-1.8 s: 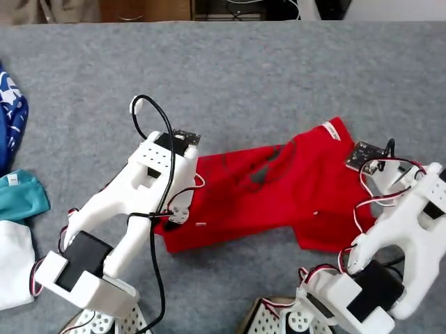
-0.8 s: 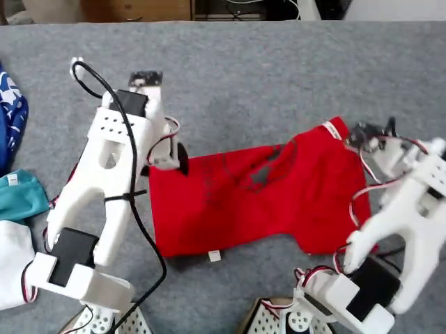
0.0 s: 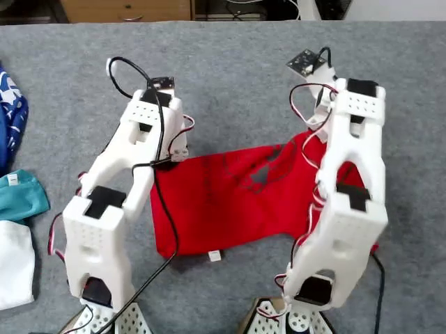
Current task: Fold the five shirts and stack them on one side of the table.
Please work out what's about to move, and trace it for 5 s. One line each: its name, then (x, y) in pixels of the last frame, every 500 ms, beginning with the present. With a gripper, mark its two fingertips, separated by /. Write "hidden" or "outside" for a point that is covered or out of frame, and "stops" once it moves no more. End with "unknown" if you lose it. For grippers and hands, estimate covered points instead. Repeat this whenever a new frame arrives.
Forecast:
red shirt: (268, 196) (268, 188) (262, 182) stops
left gripper: (159, 168)/(167, 169) (157, 165)/(164, 166) (150, 153)/(156, 153) (135, 161)/(147, 161) (116, 183)/(138, 183) (98, 205)/(129, 205) (92, 207)/(123, 206) (87, 209)/(116, 207) (82, 211)/(110, 207) stops
right gripper: (328, 138)/(333, 135) (328, 139)/(333, 136) (336, 129)/(341, 126) (338, 144)/(344, 139) (337, 174)/(344, 167) (336, 205)/(344, 195) (332, 226)/(338, 215) (328, 247)/(332, 235) (324, 268)/(326, 255) (322, 266)/(326, 241) (321, 263)/(326, 228)

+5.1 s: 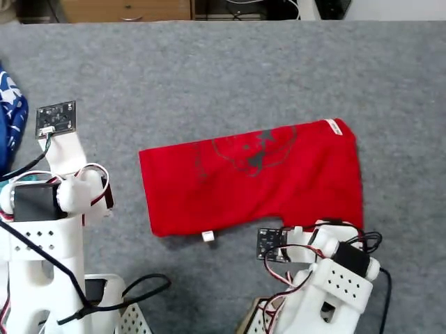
red shirt: (259, 180) (259, 180) (259, 180) (259, 180) (259, 180) (260, 180) (260, 182) (258, 182) (253, 180) (250, 179) (247, 178)
right gripper: (321, 263)/(325, 225) (324, 260)/(328, 223) (332, 245)/(336, 211) (330, 239)/(335, 203) (324, 243)/(330, 211) (319, 240)/(325, 220) (319, 232)/(322, 222) (323, 214)/(324, 208) (323, 191)/(324, 185) (322, 174)/(324, 167) (322, 156)/(323, 148)

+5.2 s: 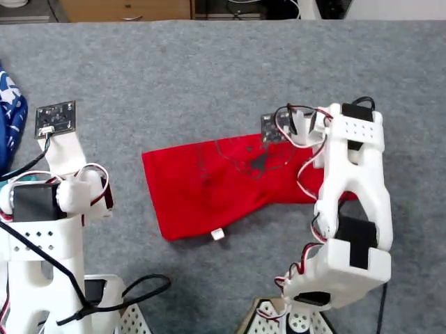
red shirt: (246, 177) (246, 177) (246, 177) (246, 177) (246, 177) (246, 178) (234, 182) (207, 183) (223, 181) (240, 178) (251, 177)
left gripper: (82, 211)/(110, 207) (97, 202)/(126, 194) (112, 194)/(143, 182) (133, 199)/(163, 186) (146, 205)/(178, 190) (151, 200)/(174, 190) (140, 197)/(149, 192) (116, 180)/(123, 178) (167, 170)/(174, 168) (222, 156)/(229, 155) (256, 160)/(263, 160)
right gripper: (321, 149)/(323, 141) (340, 168)/(352, 154) (359, 188)/(380, 167) (362, 196)/(384, 175) (362, 194)/(385, 173) (363, 194)/(385, 173) (364, 192)/(386, 172) (366, 189)/(387, 170) (371, 174)/(392, 160) (390, 174)/(413, 173) (404, 174)/(425, 175)

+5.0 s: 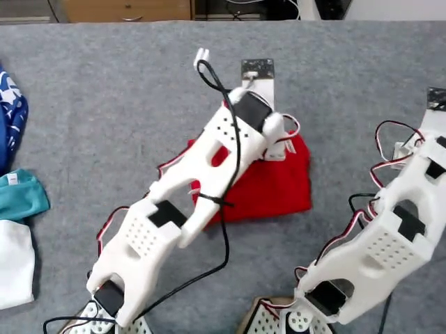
left gripper: (256, 160)/(263, 160) (274, 166)/(281, 166) (292, 171)/(299, 171) (293, 173)/(325, 170) (233, 138)/(259, 132) (226, 161)/(232, 158) (203, 145)/(209, 142) (190, 134)/(196, 132) (197, 145)/(202, 142) (200, 152)/(206, 149) (202, 148)/(207, 146)
right gripper: (404, 174)/(425, 175) (405, 175)/(426, 176) (405, 175)/(426, 177) (406, 175)/(427, 177) (402, 175)/(422, 175) (369, 141)/(383, 134) (332, 139)/(340, 133) (312, 149)/(317, 144) (307, 180)/(312, 175) (311, 196)/(316, 192) (312, 197)/(317, 193)

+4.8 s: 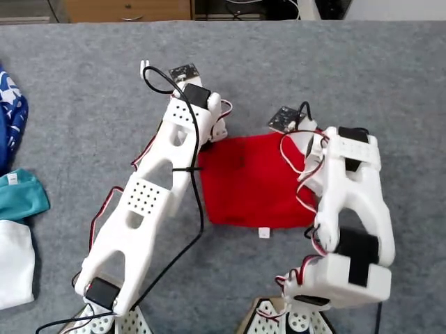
red shirt: (257, 180) (257, 181) (258, 181) (257, 181) (256, 180) (257, 180) (257, 181) (258, 181) (260, 181) (307, 181) (379, 208)
left gripper: (199, 151)/(205, 148) (205, 144)/(211, 142) (203, 145)/(208, 143) (194, 133)/(200, 131) (203, 137)/(209, 136) (206, 149)/(212, 149) (198, 155)/(204, 155) (191, 159)/(197, 159) (191, 159)/(197, 159) (185, 157)/(191, 157) (180, 155)/(187, 156)
right gripper: (314, 194)/(320, 190) (308, 202)/(313, 198) (309, 206)/(315, 202) (316, 194)/(322, 189) (316, 185)/(328, 178) (308, 186)/(327, 178) (299, 186)/(322, 180) (292, 185)/(314, 182) (299, 184)/(308, 182) (349, 186)/(356, 186) outside

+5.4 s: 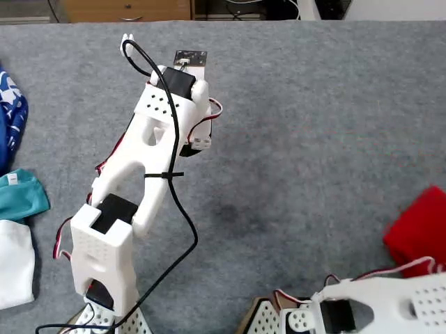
red shirt: (436, 245) (444, 274) stops
left gripper: (180, 155)/(187, 156) (180, 155)/(187, 156) (180, 155)/(187, 156) (180, 154)/(186, 155) (161, 154)/(168, 155) (96, 165)/(102, 164) outside outside outside outside outside
right gripper: outside outside outside outside outside (307, 170)/(319, 159) (233, 170)/(241, 155) (190, 169)/(195, 152) (191, 169)/(196, 152) (190, 173)/(195, 156) (189, 174)/(194, 157)

